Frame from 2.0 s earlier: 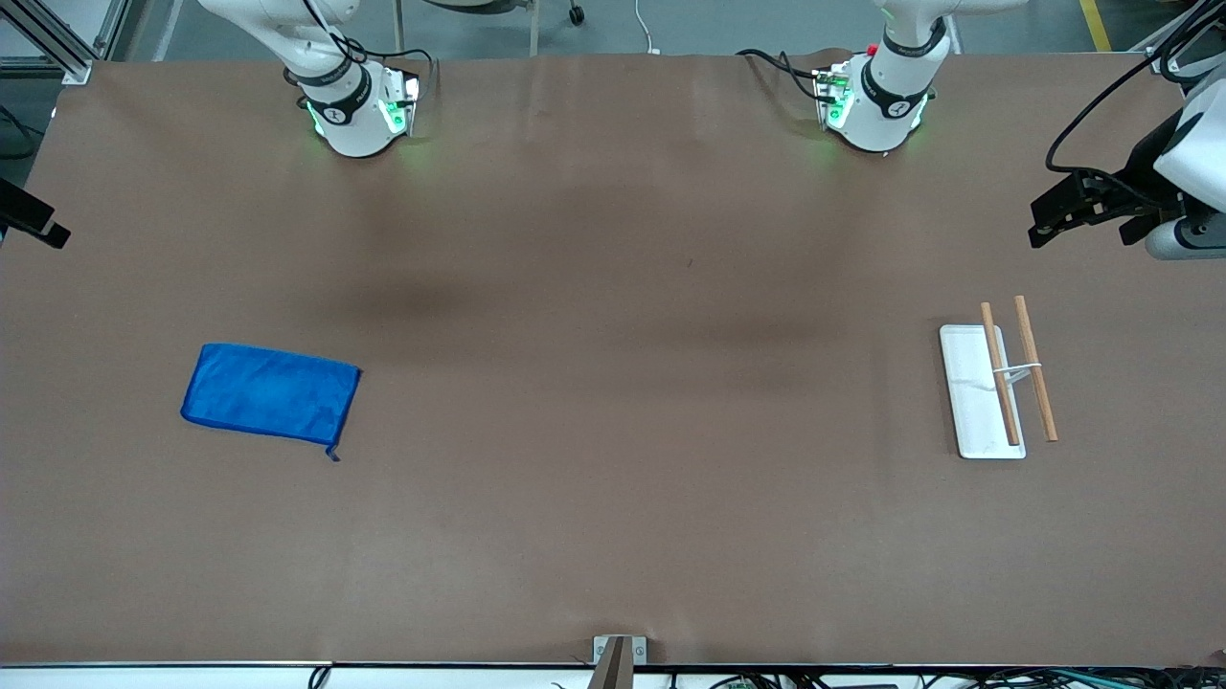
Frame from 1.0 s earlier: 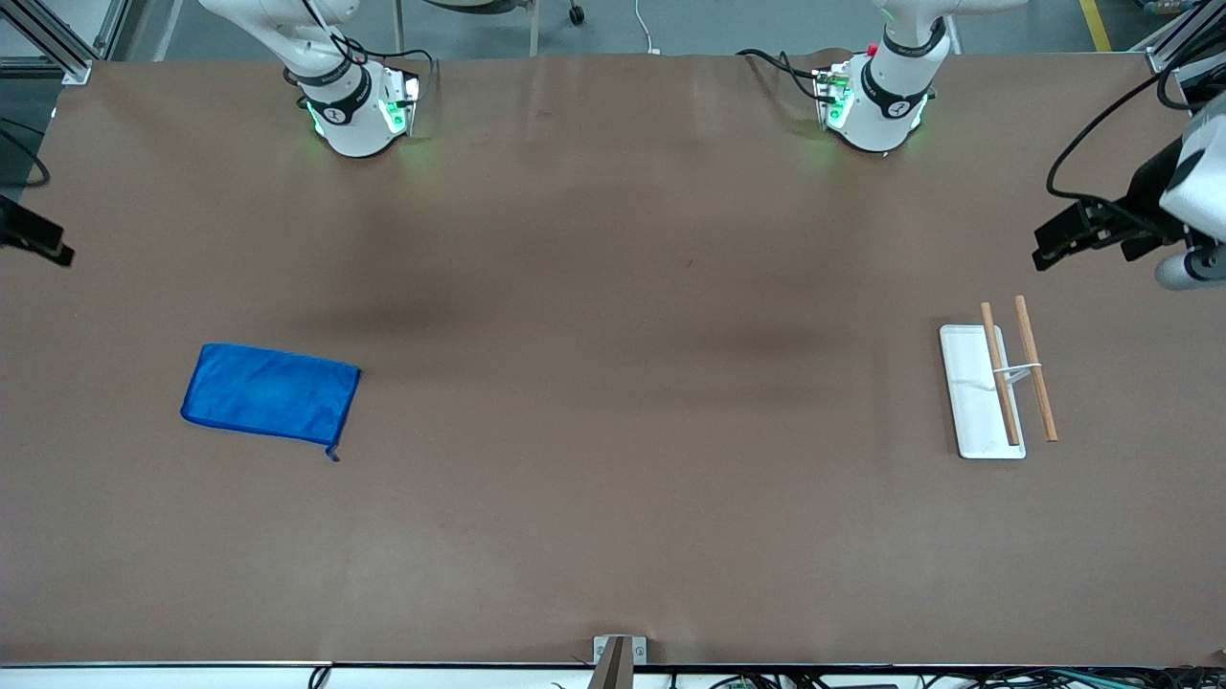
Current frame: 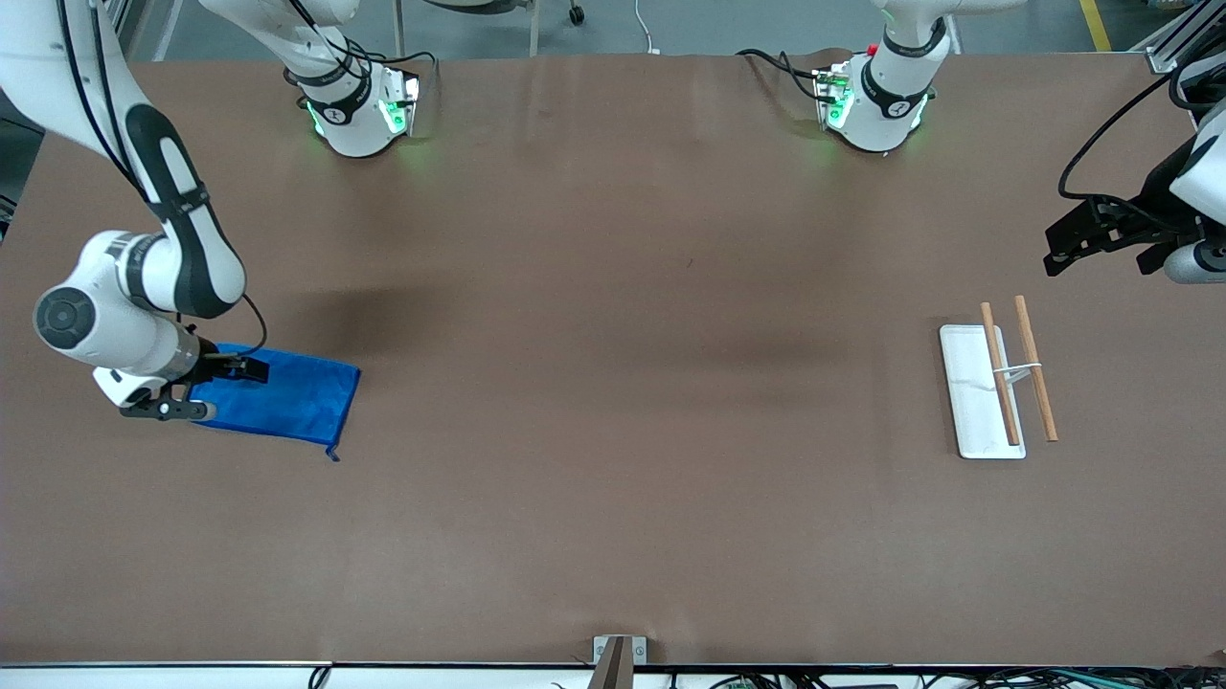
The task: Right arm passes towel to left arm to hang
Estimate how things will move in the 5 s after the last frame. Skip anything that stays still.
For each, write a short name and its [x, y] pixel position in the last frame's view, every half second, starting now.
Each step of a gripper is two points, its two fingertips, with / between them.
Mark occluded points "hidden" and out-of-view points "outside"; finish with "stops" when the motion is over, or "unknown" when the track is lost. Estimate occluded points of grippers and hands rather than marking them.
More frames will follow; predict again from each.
blue towel: [272, 392] [273, 393] [275, 394] [280, 393] [276, 396] [361, 390] [497, 345] [634, 299] [663, 280] [689, 262] [701, 245]
robot's left gripper: [1052, 268]/[1136, 267] [1052, 279]/[1136, 278] [1052, 282]/[1137, 282] [1052, 282]/[1137, 282] [1049, 282]/[1134, 281] [1045, 278]/[1130, 278] [973, 264]/[1041, 270] [895, 244]/[932, 264] [835, 225]/[841, 254] [794, 235]/[783, 256] [734, 232]/[725, 254]
robot's right gripper: [207, 375]/[258, 376] [225, 381]/[271, 382] [241, 385]/[268, 385] [249, 377]/[253, 377] [239, 376]/[242, 376] [338, 371]/[341, 371] [500, 336]/[502, 335] [620, 281]/[622, 280] [662, 249]/[663, 248] [679, 241]/[680, 239] [697, 229]/[698, 227]

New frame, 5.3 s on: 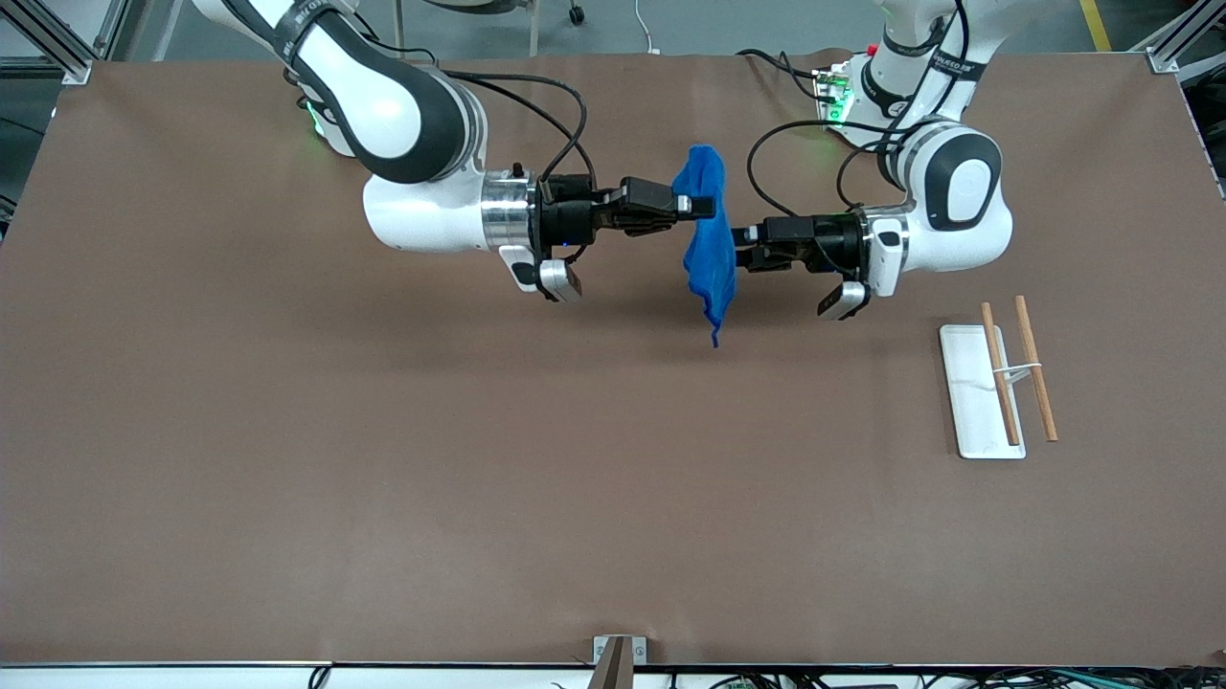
blue towel: [707, 235] [712, 239] [717, 245] [722, 250] [759, 304] [838, 360] [982, 354] [1047, 347] [1016, 351] [1000, 352] [1000, 352]
robot's left gripper: [726, 240]/[718, 259] [749, 258]/[731, 278] [748, 286]/[739, 296] [748, 298]/[748, 299] [772, 303]/[772, 304] [903, 335]/[903, 335] [1066, 348]/[1066, 348] [1150, 356]/[1151, 356] [1156, 351]/[1171, 354] [1172, 328]/outside [1114, 286]/[1189, 292]
robot's right gripper: [714, 209]/[714, 207] [715, 211]/[715, 210] [715, 211]/[715, 210] [716, 211]/[716, 209] [704, 231]/[707, 223] [587, 332]/[607, 308] [443, 413]/[477, 392] [283, 424]/[334, 418] [145, 375]/[207, 377] [54, 283]/[121, 296] outside/[49, 234]

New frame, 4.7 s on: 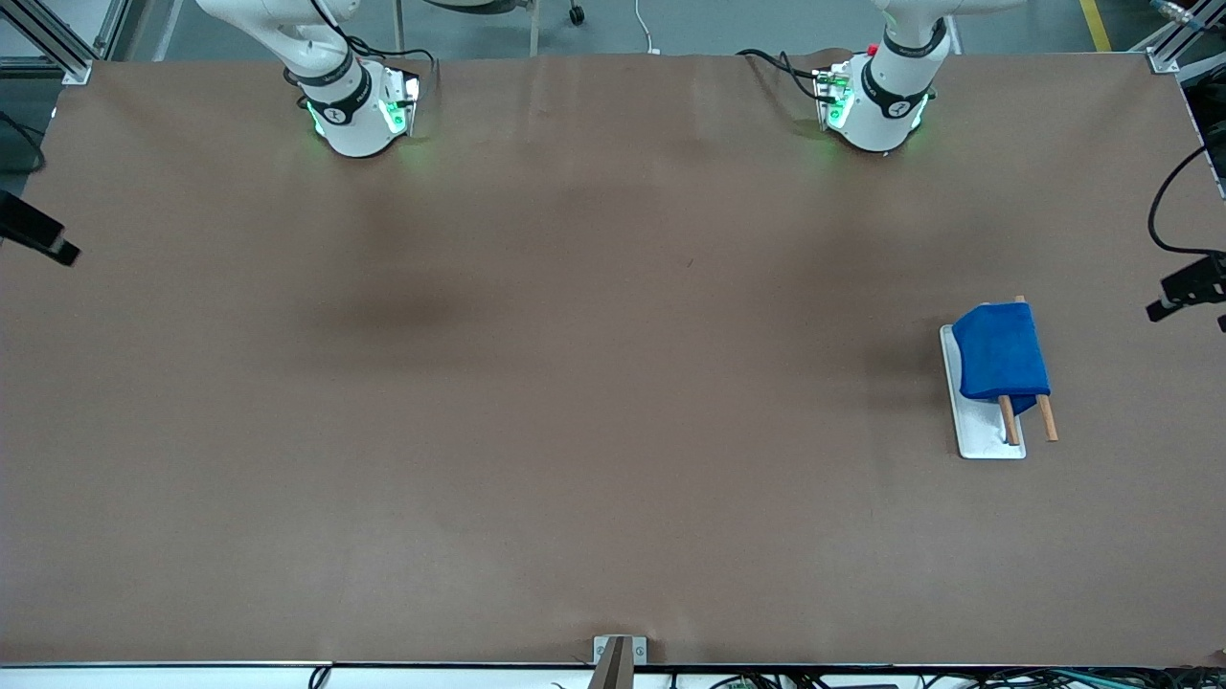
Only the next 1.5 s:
robot's left gripper: [1151, 316]/[1217, 326] [1108, 259]/[1187, 262] [1132, 256]/[1217, 256] [1122, 254]/[1205, 252]

